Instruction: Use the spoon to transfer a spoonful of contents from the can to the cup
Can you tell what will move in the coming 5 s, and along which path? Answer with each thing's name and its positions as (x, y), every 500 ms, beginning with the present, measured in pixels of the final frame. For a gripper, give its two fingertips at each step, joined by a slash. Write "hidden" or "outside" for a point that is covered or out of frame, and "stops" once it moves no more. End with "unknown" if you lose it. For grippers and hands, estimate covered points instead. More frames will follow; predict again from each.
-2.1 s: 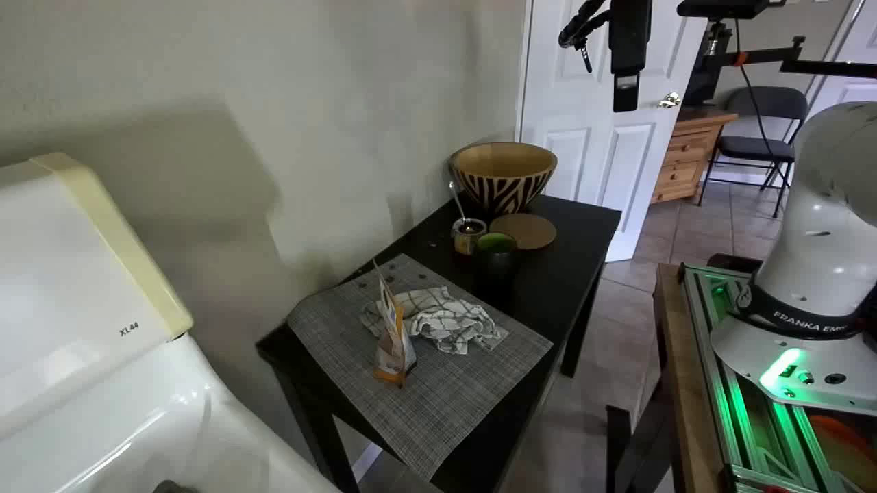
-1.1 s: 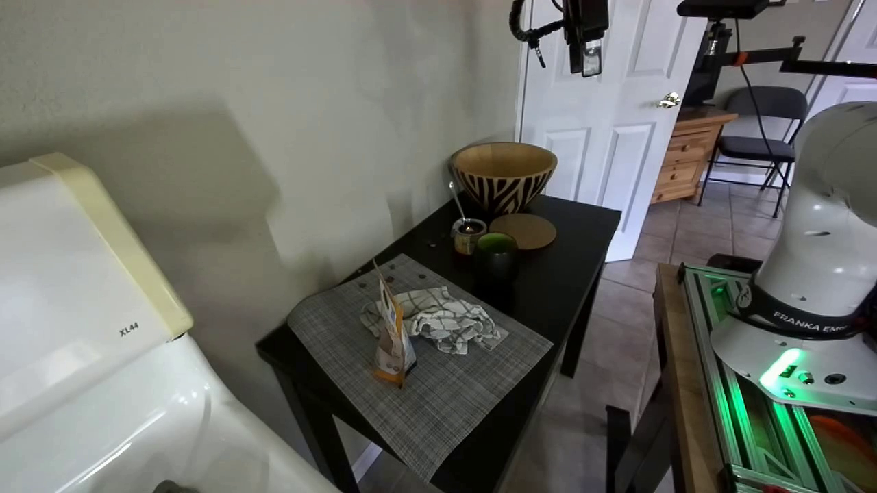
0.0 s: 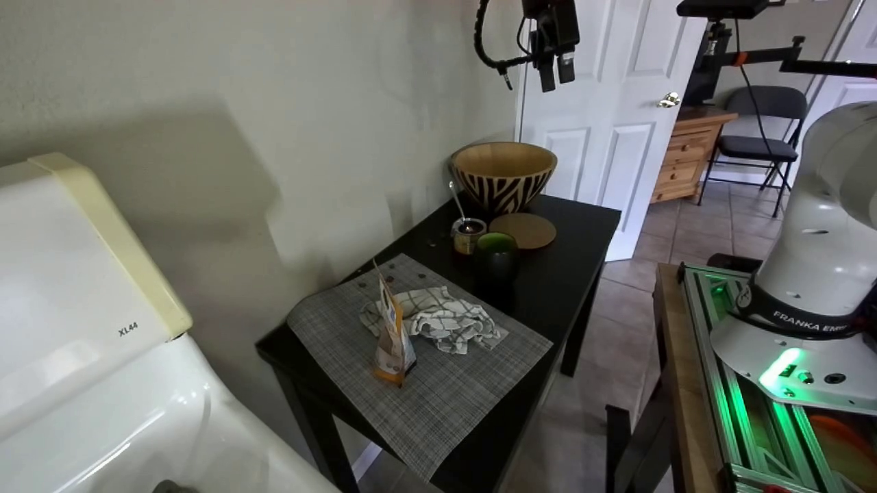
gripper: (551, 92)/(568, 84) (552, 105)/(577, 95) (493, 98)/(511, 102) (460, 115)/(473, 122) (459, 120)/(469, 128) (469, 153)/(474, 162) (459, 170)/(464, 179) (456, 178)/(460, 186) (453, 186)/(456, 193) (453, 191)/(456, 197) (451, 193)/(453, 197)

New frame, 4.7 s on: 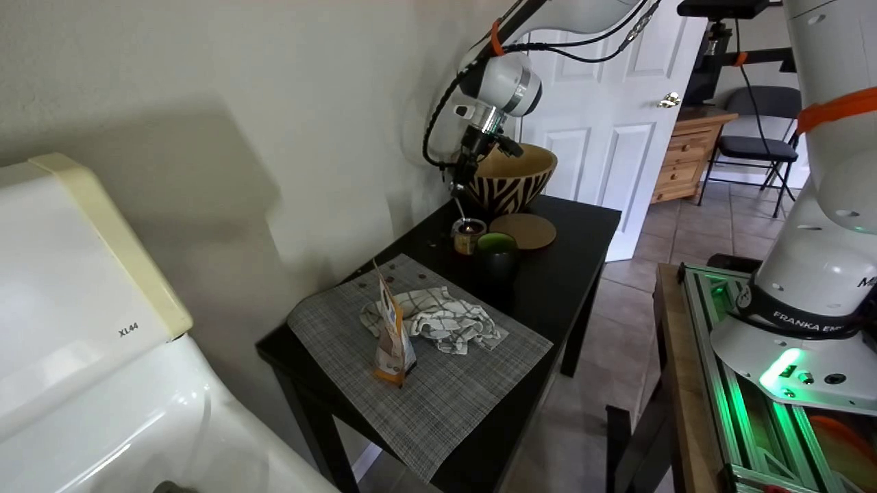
gripper: (452, 192)/(455, 197) (451, 194)/(452, 196) (453, 193)/(454, 194) (448, 184)/(449, 184) (450, 191)/(450, 191) (440, 197)/(441, 198) (439, 187)/(440, 188) (448, 192)/(449, 192) stops

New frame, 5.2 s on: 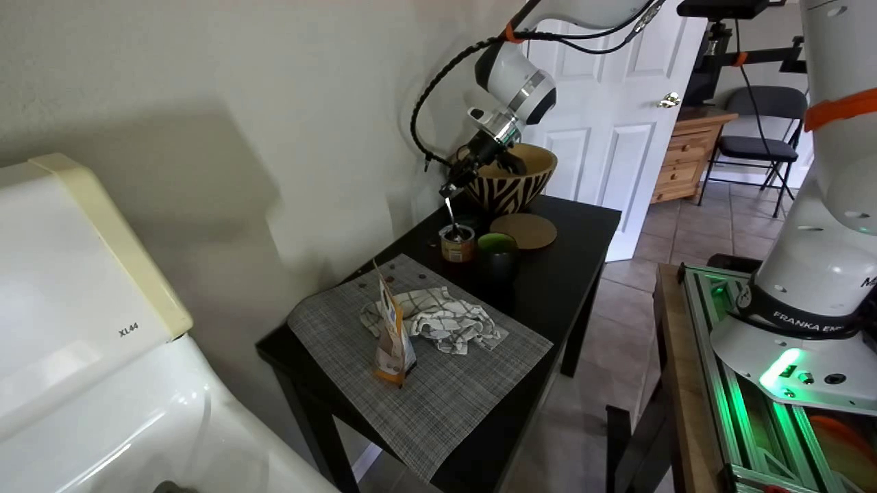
metal spoon: (452, 218) (452, 220) (451, 216) (451, 214) (451, 212) (450, 208) (447, 204) (450, 199) (468, 191) (485, 183) (488, 192)
gripper: (443, 197)/(444, 198) (443, 201)/(444, 202) (444, 195)/(444, 195) (442, 193)/(443, 193) (443, 193)/(443, 193) (441, 190)/(441, 190) (441, 184)/(442, 184) (441, 174)/(440, 174) (468, 149)/(467, 149) (489, 155)/(488, 154) (494, 168)/(493, 167)

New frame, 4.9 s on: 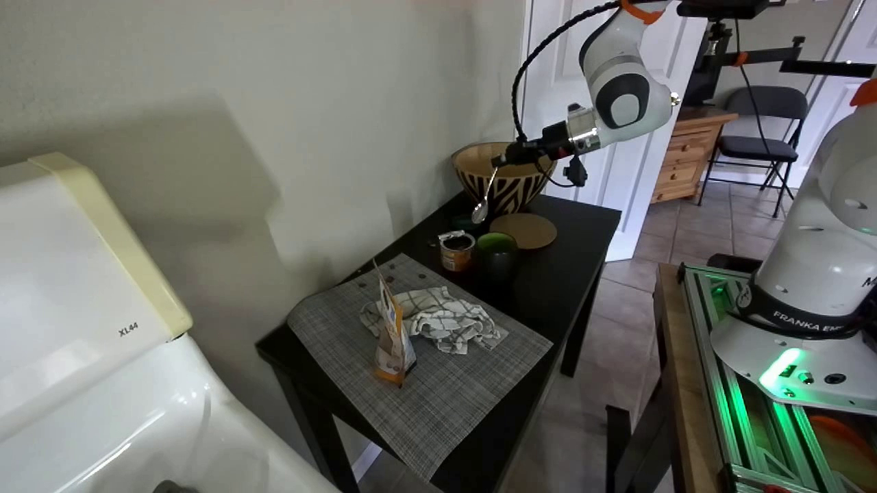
metal spoon: (488, 192) (487, 194) (478, 205) (473, 212) (467, 219) (462, 225) stops
gripper: (493, 166)/(492, 166) (492, 169)/(491, 168) (482, 181)/(481, 181) (474, 192)/(472, 191) (467, 197)/(466, 197) (457, 204)/(455, 204) (451, 215)/(449, 214) stops

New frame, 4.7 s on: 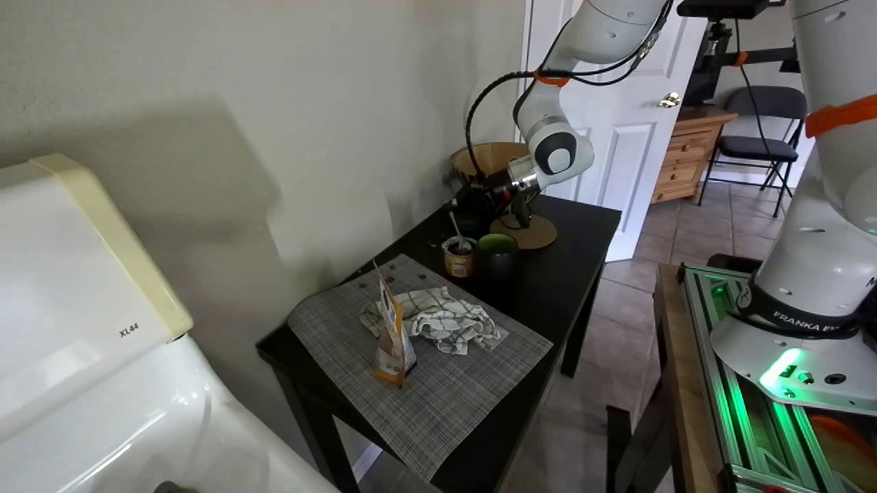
metal spoon: (458, 231) (460, 226) (462, 221) (464, 216) (465, 211) (471, 212) (482, 218) (486, 220) (488, 222) (487, 230) (482, 242)
gripper: (446, 211)/(445, 210) (448, 207)/(447, 206) (451, 202)/(450, 201) (453, 195)/(453, 194) (454, 189)/(454, 187) (457, 189)/(458, 188) (468, 196)/(468, 195) (471, 197)/(472, 196) (473, 198)/(475, 198) (474, 207)/(475, 207) (469, 219)/(474, 220)

